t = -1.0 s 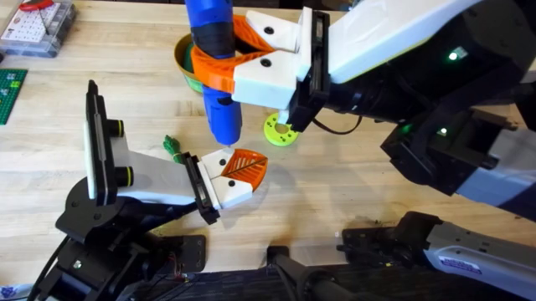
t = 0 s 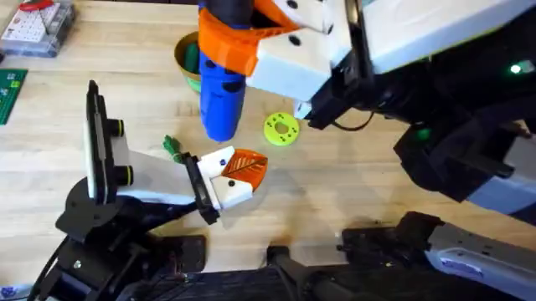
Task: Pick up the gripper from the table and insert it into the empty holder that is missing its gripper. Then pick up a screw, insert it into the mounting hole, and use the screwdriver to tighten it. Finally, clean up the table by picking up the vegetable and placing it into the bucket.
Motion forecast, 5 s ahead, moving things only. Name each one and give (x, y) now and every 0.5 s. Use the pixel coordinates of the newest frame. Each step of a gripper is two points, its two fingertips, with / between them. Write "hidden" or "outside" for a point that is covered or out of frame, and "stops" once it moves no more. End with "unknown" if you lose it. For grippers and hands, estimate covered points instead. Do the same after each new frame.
blue electric screwdriver: (226, 47) (219, 56) (211, 65) (207, 70) (206, 71) (207, 70) (210, 68) (211, 67) (209, 68) stops
right gripper: (200, 18)/(213, 0) (193, 34)/(205, 14) (186, 50)/(197, 29) (182, 60)/(193, 39) (182, 63)/(193, 41) (183, 63)/(193, 41) (186, 60)/(196, 37) (187, 59)/(197, 36) (185, 61)/(195, 38) (183, 62)/(193, 40) (183, 65)/(193, 42)

